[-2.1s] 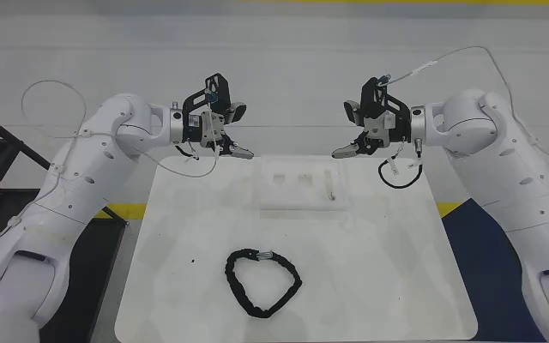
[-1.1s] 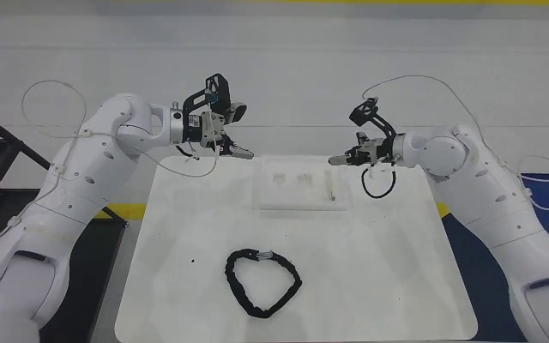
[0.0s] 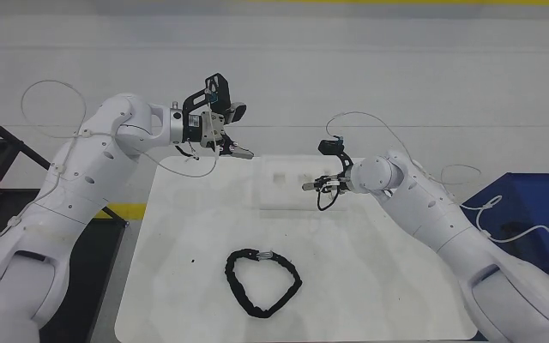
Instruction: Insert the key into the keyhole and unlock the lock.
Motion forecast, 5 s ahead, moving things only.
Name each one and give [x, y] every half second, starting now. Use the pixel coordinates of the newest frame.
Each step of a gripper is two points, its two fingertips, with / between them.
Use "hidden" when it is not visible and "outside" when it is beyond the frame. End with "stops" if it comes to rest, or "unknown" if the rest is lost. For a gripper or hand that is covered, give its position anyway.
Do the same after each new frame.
small metal key: [331, 195] [331, 195] [331, 195] [331, 195] [331, 195] [331, 195] [331, 194] [332, 191] [321, 201] [309, 212] [307, 214]
robot's right gripper: [301, 188]/[336, 186] [304, 193]/[341, 188] [309, 199]/[350, 195] [317, 198]/[342, 195] [323, 197]/[339, 195] [330, 197]/[335, 196] [333, 195]/[334, 195] [331, 189]/[332, 189] [314, 193]/[314, 193] [304, 214]/[304, 215] [305, 210]/[305, 211]

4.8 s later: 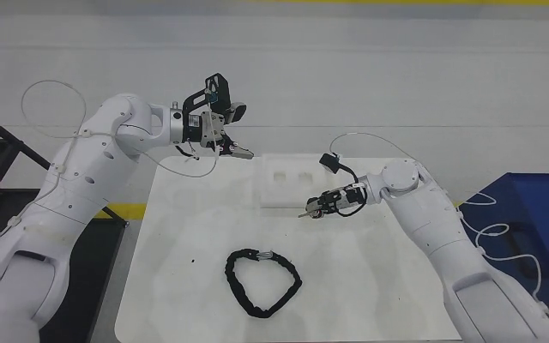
black sleeved chain lock: [263, 282] [263, 282] [263, 282] [263, 282] [263, 282] [263, 282] [263, 282] [263, 282] [264, 279] [265, 275] [267, 270]
robot's left gripper: [244, 109]/[253, 158] [244, 109]/[253, 158] [244, 150]/[249, 199] [255, 194]/[254, 242] [262, 205]/[257, 253] [263, 206]/[257, 254] [261, 213]/[258, 260] [262, 229]/[258, 277] [265, 236]/[262, 275] [267, 253]/[267, 254] [275, 235]/[275, 237]

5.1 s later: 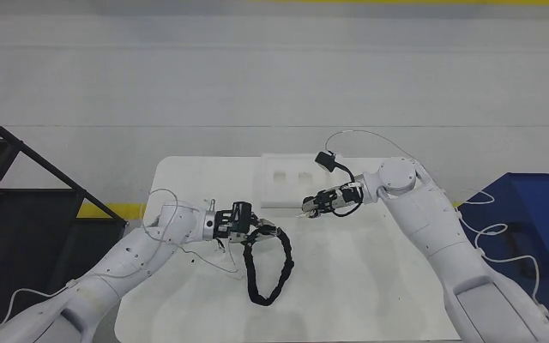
small metal key: [305, 214] [310, 201] [308, 196] [308, 196] [308, 196] [308, 198] [307, 202] [306, 208] [305, 215] stops
black sleeved chain lock: [269, 263] [275, 250] [282, 239] [283, 240] [284, 241] [287, 241] [291, 240] [293, 242] [291, 245] stops
robot's left gripper: [276, 230]/[276, 232] [283, 221]/[283, 223] [289, 210]/[289, 212] [288, 208]/[288, 210] [286, 213]/[286, 215] [297, 227]/[297, 228] [302, 213]/[302, 215] [300, 216]/[300, 217] [295, 222]/[295, 223] stops
robot's right gripper: [301, 210]/[301, 210] [306, 198]/[307, 198] [306, 192]/[306, 192] [306, 191]/[306, 191] [306, 191]/[306, 191] [306, 191]/[306, 191] [303, 196]/[304, 196] [302, 204]/[303, 204] [301, 213]/[302, 213] stops

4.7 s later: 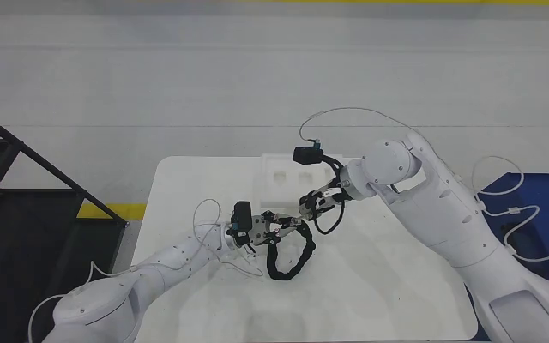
small metal key: [304, 215] [303, 215] [303, 214] [303, 214] [304, 212] [305, 207] [306, 206] [310, 204] [314, 201] stops
black sleeved chain lock: [291, 247] [291, 247] [291, 247] [291, 247] [290, 248] [290, 248] [291, 246] [295, 240] [298, 233] [302, 230] [303, 229]
robot's left gripper: [296, 221]/[296, 223] [296, 220]/[296, 222] [296, 220]/[296, 222] [297, 221]/[297, 222] [296, 222]/[297, 223] [296, 220]/[296, 222] [296, 220]/[297, 222] [302, 210]/[302, 212] [305, 209]/[306, 211] [313, 209]/[313, 211] [312, 207]/[313, 209]
robot's right gripper: [299, 213]/[299, 213] [298, 212]/[299, 212] [298, 212]/[298, 212] [296, 211]/[297, 211] [297, 211]/[297, 211] [299, 205]/[300, 205] [299, 205]/[299, 205] [299, 204]/[300, 204] [310, 197]/[311, 197] stops

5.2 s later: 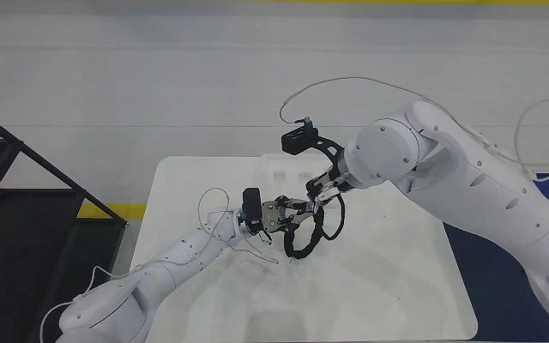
robot's right gripper: [308, 199]/[309, 199] [310, 199]/[310, 199] [310, 198]/[310, 198] [308, 199]/[309, 199] [308, 198]/[308, 197] [308, 197]/[309, 197] [308, 196]/[308, 196] [307, 197]/[307, 196] [288, 198]/[323, 173] [296, 206]/[323, 151] [318, 240]/[326, 175]

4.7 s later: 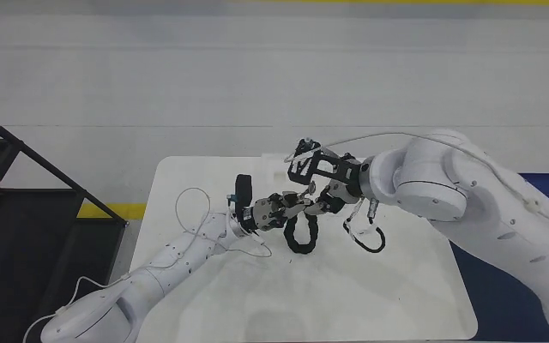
small metal key: [309, 190] [310, 191] [312, 191] [315, 192] [318, 194] [319, 197] [319, 199] [319, 203] [320, 209] stops
black sleeved chain lock: [300, 225] [300, 225] [300, 225] [301, 225] [304, 225] [306, 227] [306, 228] [305, 230] [306, 233] stops
robot's left gripper: [304, 200]/[305, 201] [305, 205]/[305, 207] [308, 205]/[308, 206] [309, 202]/[310, 204] [314, 204]/[315, 206] [319, 208]/[319, 210] [316, 206]/[316, 207] [317, 213]/[317, 214] [318, 217]/[318, 219] stops
robot's right gripper: [306, 216]/[328, 157] [324, 248]/[324, 181] [324, 249]/[324, 181] [325, 244]/[321, 178] [322, 246]/[315, 180] [318, 246]/[309, 180] [323, 247]/[312, 181] [338, 239]/[317, 176] [325, 224]/[315, 199] [319, 213]/[318, 212] [313, 217]/[313, 215]

